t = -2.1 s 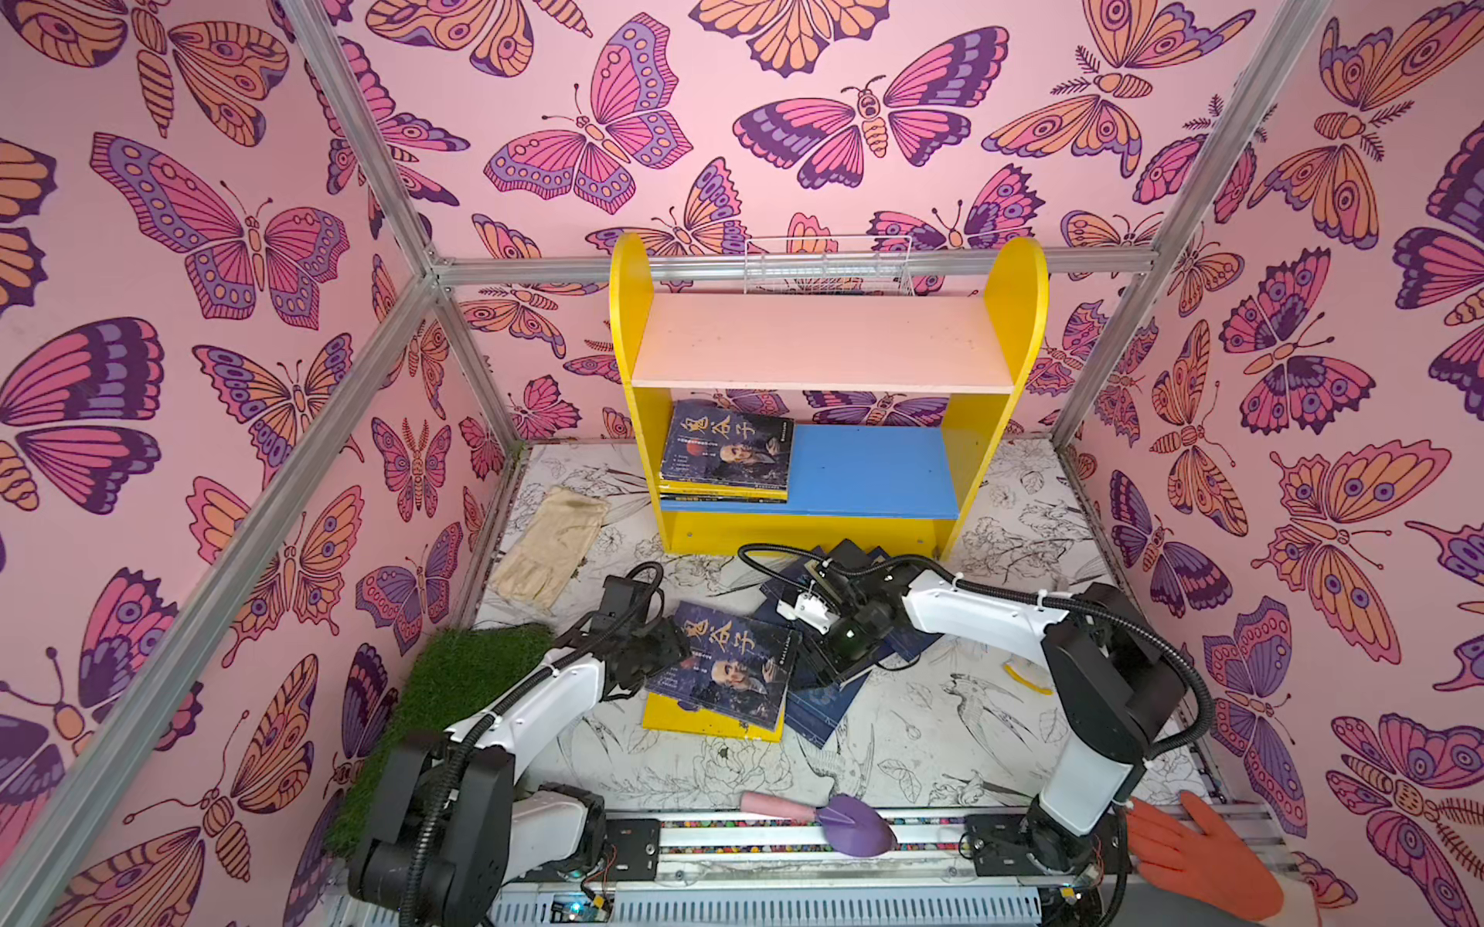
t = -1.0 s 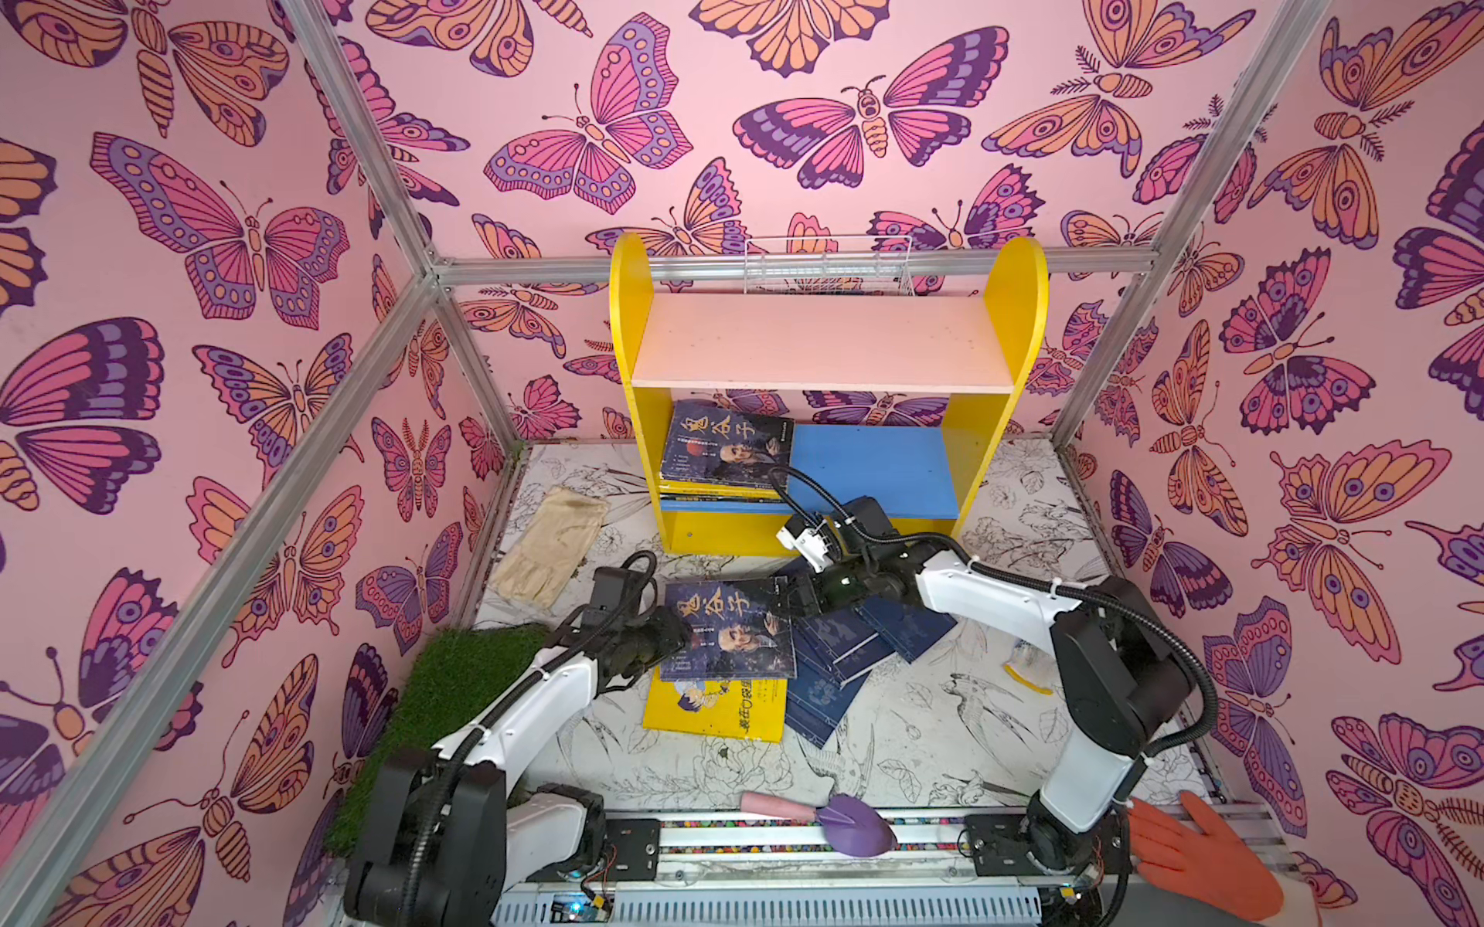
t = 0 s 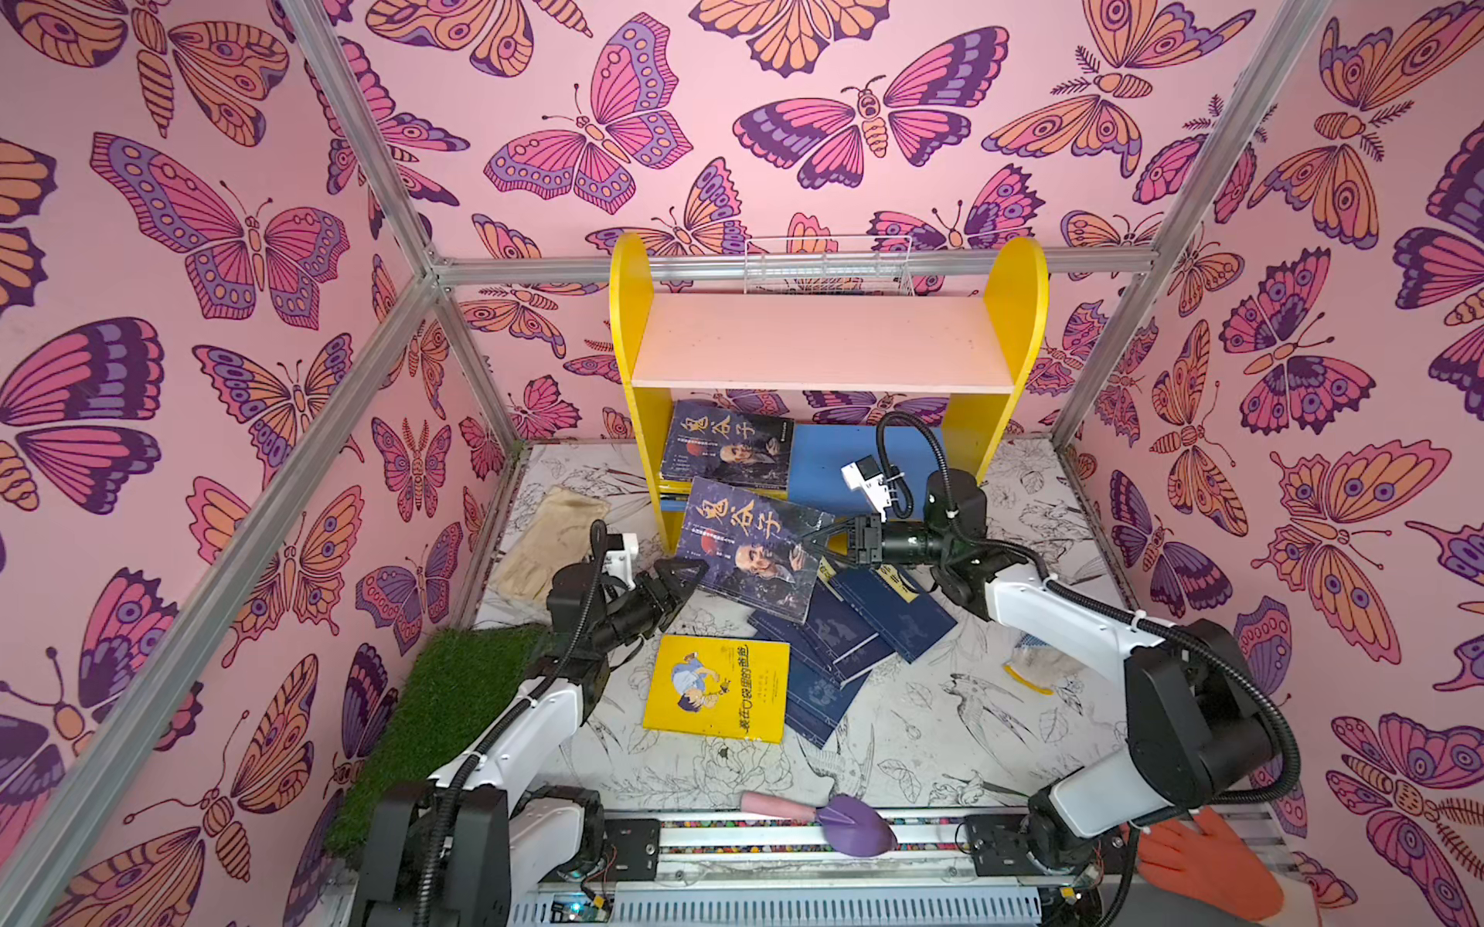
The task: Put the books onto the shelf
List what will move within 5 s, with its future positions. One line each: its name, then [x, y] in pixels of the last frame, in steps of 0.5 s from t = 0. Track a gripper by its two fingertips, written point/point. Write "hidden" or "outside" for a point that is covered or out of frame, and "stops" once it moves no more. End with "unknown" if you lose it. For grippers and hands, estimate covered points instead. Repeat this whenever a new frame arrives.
dark purple book with portrait: [756, 549] [754, 555] [737, 536] [730, 518] [730, 509] [736, 492] [739, 451] [735, 438] stops
robot's left gripper: [692, 587]/[705, 565] [700, 567]/[702, 563] [687, 557]/[688, 554] [682, 539]/[683, 537] [682, 534]/[682, 532] [662, 564]/[675, 543] [635, 657]/[658, 620] stops
robot's right gripper: [803, 543]/[804, 543] [811, 551]/[815, 554] [813, 565]/[820, 573] [794, 561]/[796, 566] [787, 553]/[787, 555] [797, 516]/[797, 518] [790, 470]/[791, 472] [780, 458]/[781, 460] [775, 467]/[776, 469] [770, 461]/[771, 464] [771, 458]/[784, 468]

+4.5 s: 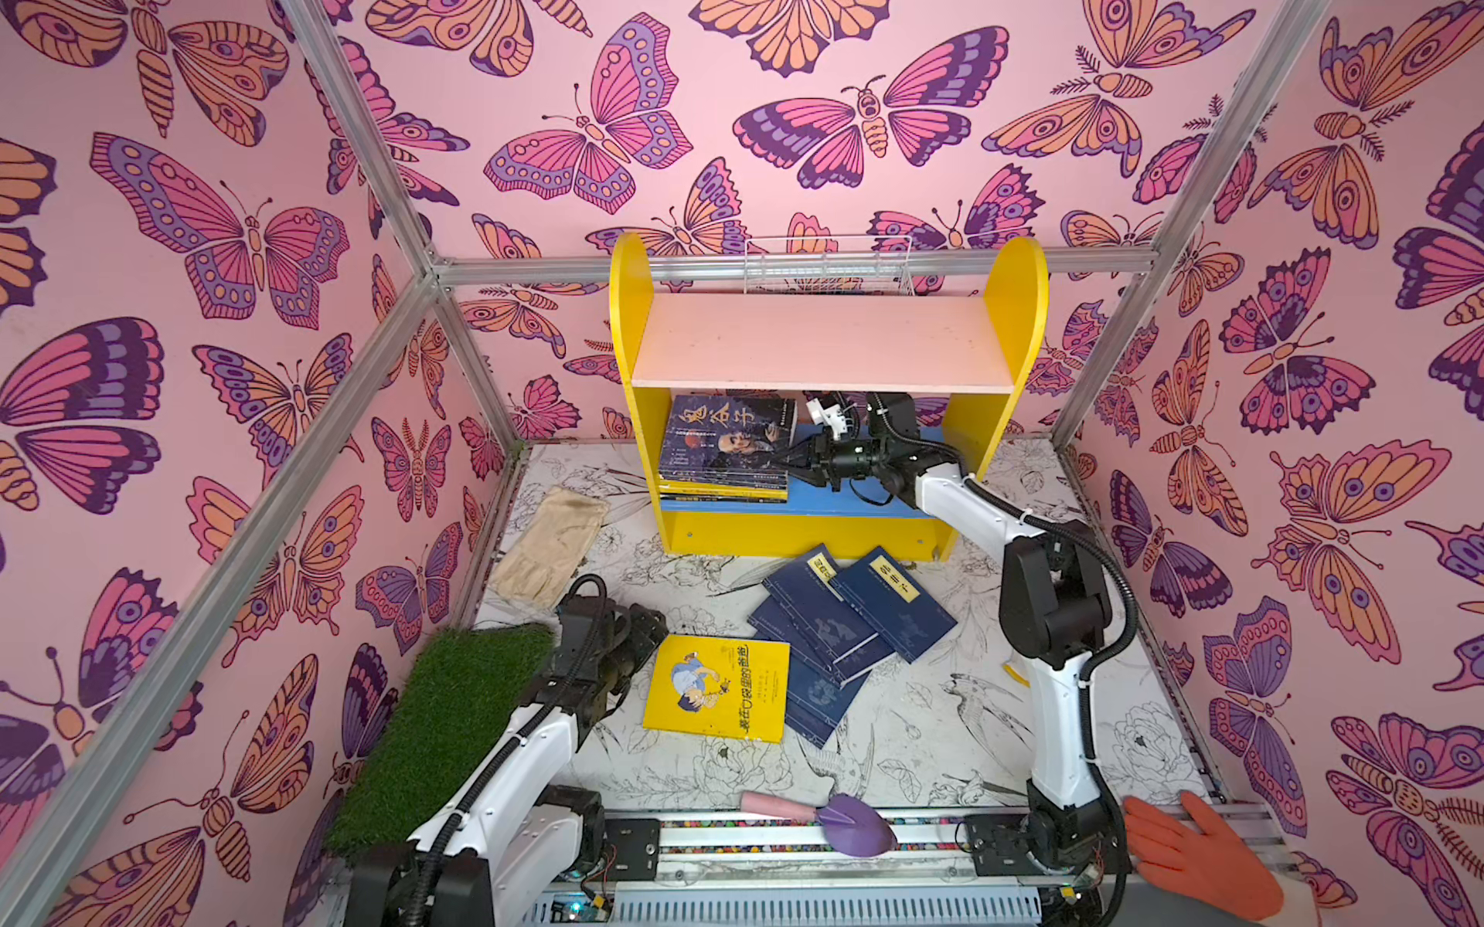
robot's right gripper: [770, 461]/[771, 464] [771, 458]/[784, 467] [773, 470]/[789, 476] [766, 469]/[785, 475] [760, 472]/[785, 476] [762, 483]/[793, 479] [809, 451]/[815, 451] [806, 467]/[811, 468] [816, 473]/[821, 474] [788, 463]/[794, 463] [790, 464]/[797, 464]

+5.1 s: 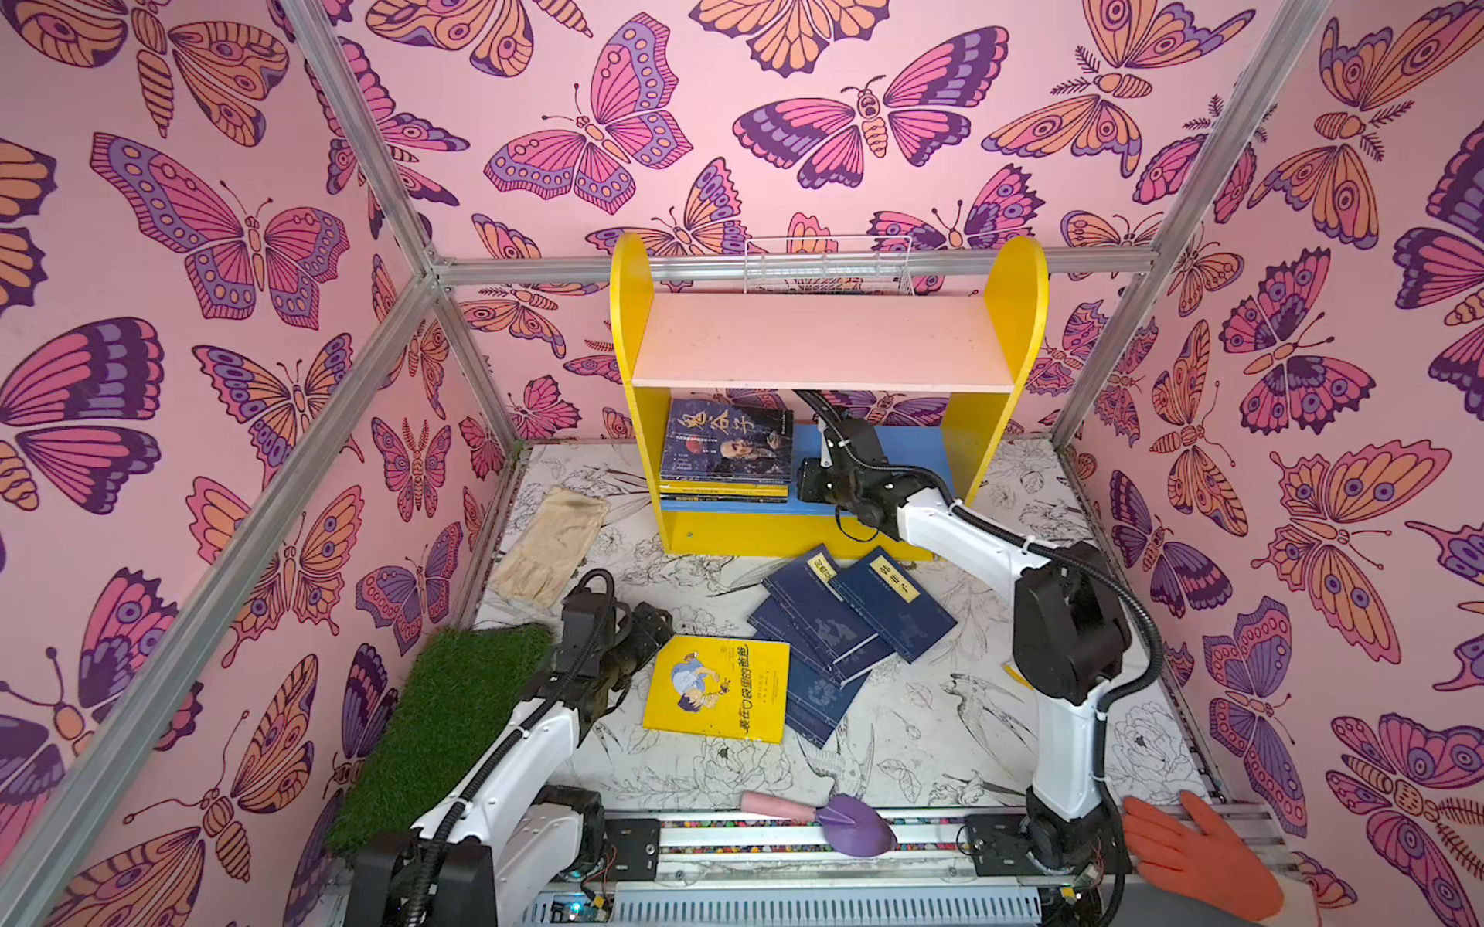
yellow cartoon book: [716, 688] [716, 687] [715, 687] [713, 681] [706, 657] [725, 569] [720, 564] [714, 559] [714, 535] [714, 512] [718, 489]
robot's left gripper: [637, 649]/[667, 615] [635, 663]/[669, 632] [642, 683]/[679, 657] [651, 674]/[674, 660] [632, 657]/[661, 628] [631, 607]/[652, 571] [654, 594]/[670, 565] [669, 566]/[671, 562] [667, 561]/[668, 557] [664, 512]/[664, 510] [674, 506]/[674, 504]
robot's right gripper: [799, 472]/[808, 473] [792, 552]/[816, 542] [784, 697]/[807, 686] [763, 674]/[781, 668] [753, 641]/[755, 640] [780, 558]/[781, 558] [770, 559]/[771, 559] [780, 563]/[781, 564] [776, 572]/[785, 579] [769, 573]/[774, 578] [762, 553]/[763, 555]

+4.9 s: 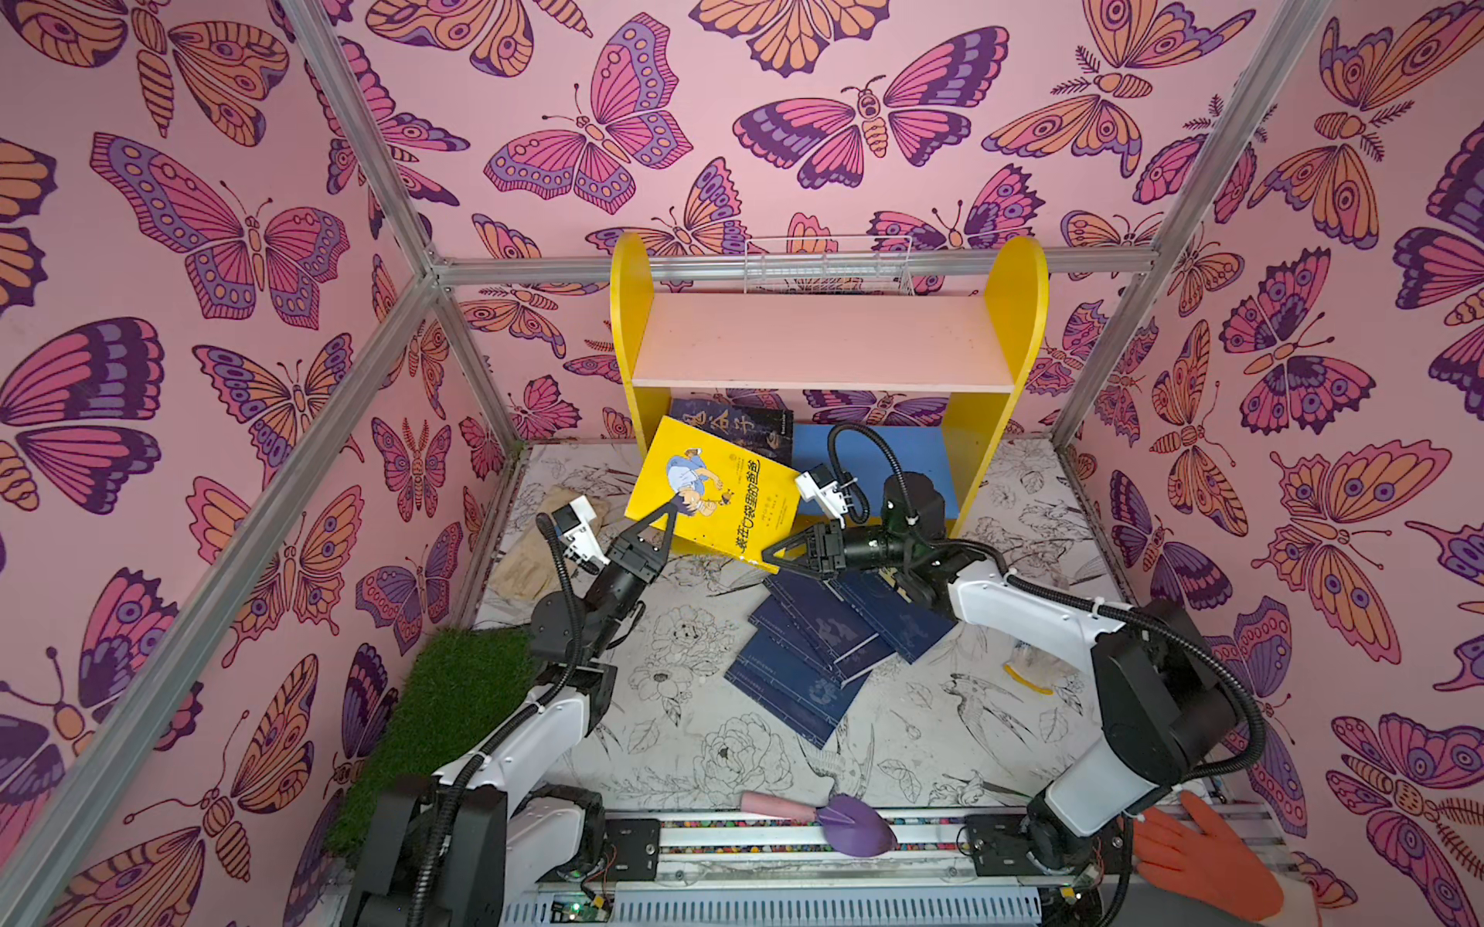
yellow cartoon book: [714, 494] [733, 469] [751, 445] [746, 446] [741, 447] [737, 447] [737, 446] [733, 441] stops
robot's left gripper: [673, 507]/[674, 506] [670, 533]/[680, 515] [635, 616]/[660, 579] [634, 626]/[662, 589] [636, 627]/[663, 590] [638, 628]/[665, 591] stops
robot's right gripper: [763, 557]/[764, 559] [788, 511]/[789, 513] [791, 484]/[793, 485] [776, 478]/[778, 480] [768, 465]/[785, 475] [790, 463]/[812, 470] [794, 491]/[818, 489] [780, 487]/[804, 479] [775, 482]/[790, 475] [771, 492]/[799, 481] [833, 504]/[864, 499]

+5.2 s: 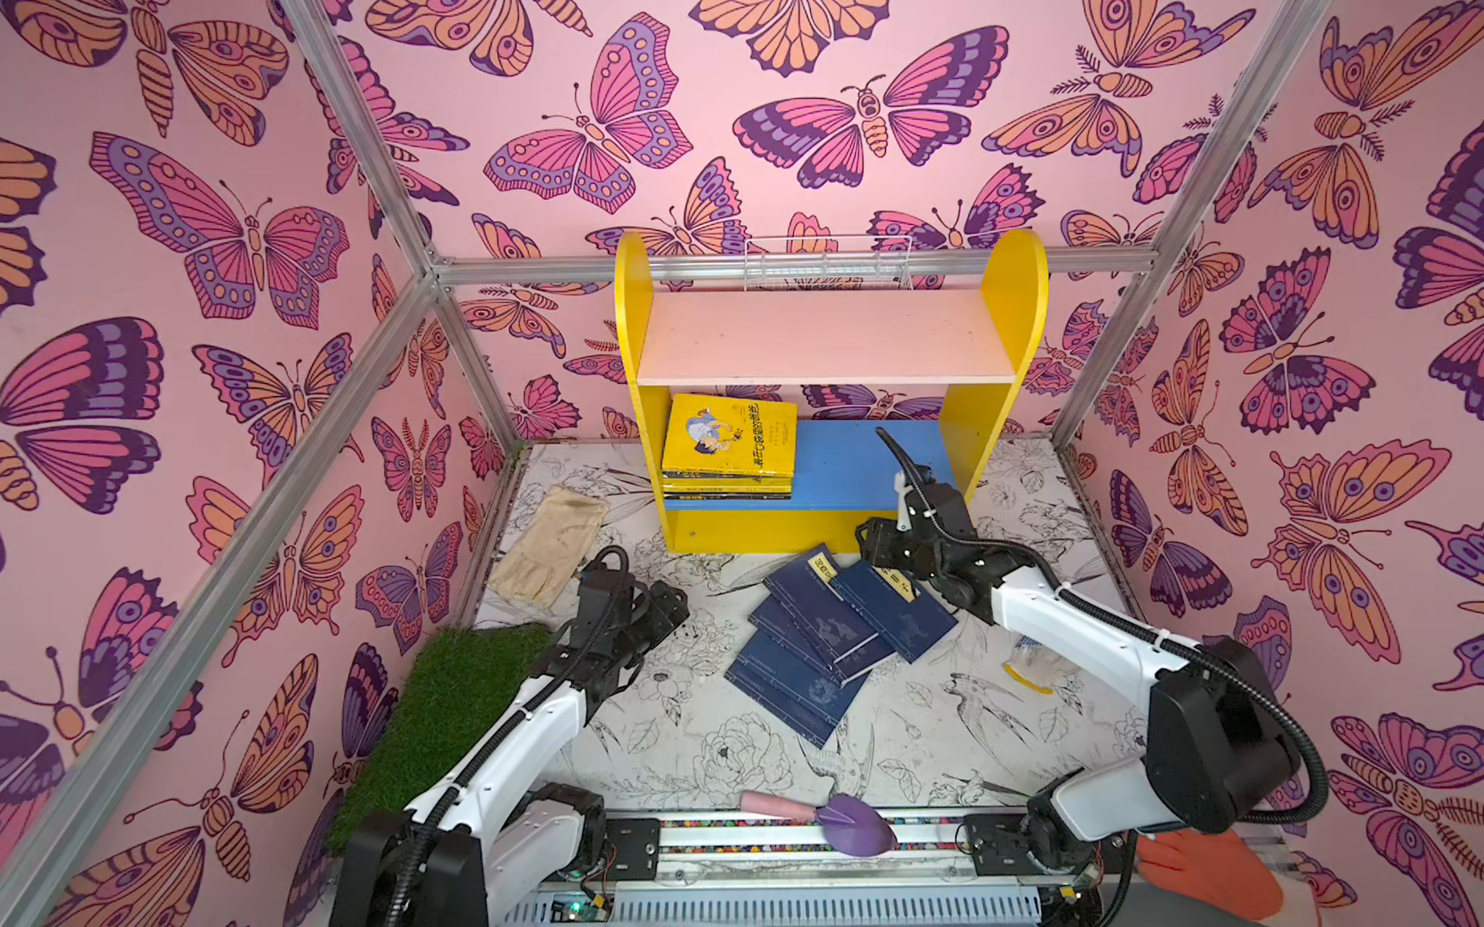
navy book with yellow label: [893, 603] [892, 602] [883, 597] [881, 596] [878, 588] [874, 573] [857, 566] [831, 556] [832, 538] [837, 506] [832, 482]
robot's left gripper: [651, 626]/[684, 595] [718, 601]/[760, 587] [795, 573]/[837, 576] [802, 582]/[839, 588] [820, 600]/[848, 609] [819, 613]/[848, 624] [767, 575]/[796, 567] [787, 570]/[792, 567] [794, 552]/[797, 551] [799, 522]/[802, 521] [803, 509]/[806, 508]
robot's right gripper: [858, 531]/[889, 535] [939, 611]/[953, 642] [911, 609]/[918, 640] [901, 618]/[912, 649] [899, 608]/[906, 628] [907, 595]/[908, 597] [902, 573]/[903, 575] [869, 566]/[869, 567] [863, 541]/[867, 552] [863, 528]/[866, 538] [858, 515]/[858, 516]

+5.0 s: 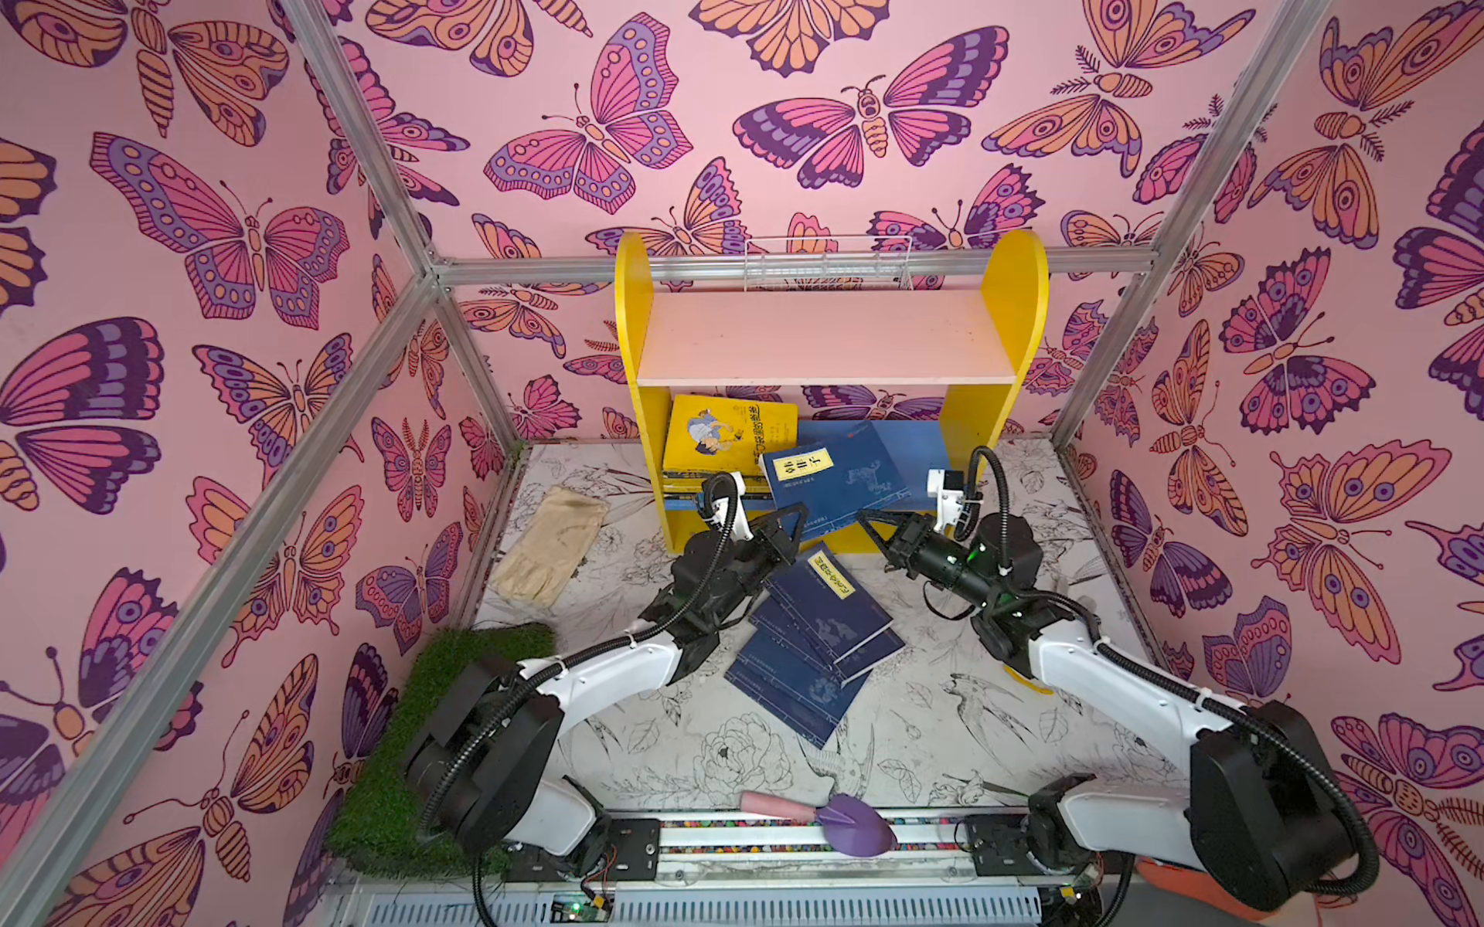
navy book with yellow label: [832, 482] [844, 463] [872, 448] [889, 453] [899, 461] stops
robot's left gripper: [803, 509]/[806, 508] [760, 543]/[782, 535] [695, 572]/[719, 561] [682, 582]/[706, 570] [683, 583]/[707, 571] [687, 586]/[712, 575] [689, 592]/[713, 578] [670, 601]/[693, 586] [664, 608]/[688, 593] stops
robot's right gripper: [858, 515]/[858, 516] [869, 488]/[870, 489] [892, 472]/[893, 473] [897, 480]/[898, 481] [913, 487]/[918, 497] [927, 490]/[938, 510] [842, 451]/[857, 462] [813, 452]/[824, 463] [810, 436]/[818, 446] [801, 427]/[805, 433] [801, 437]/[802, 439]

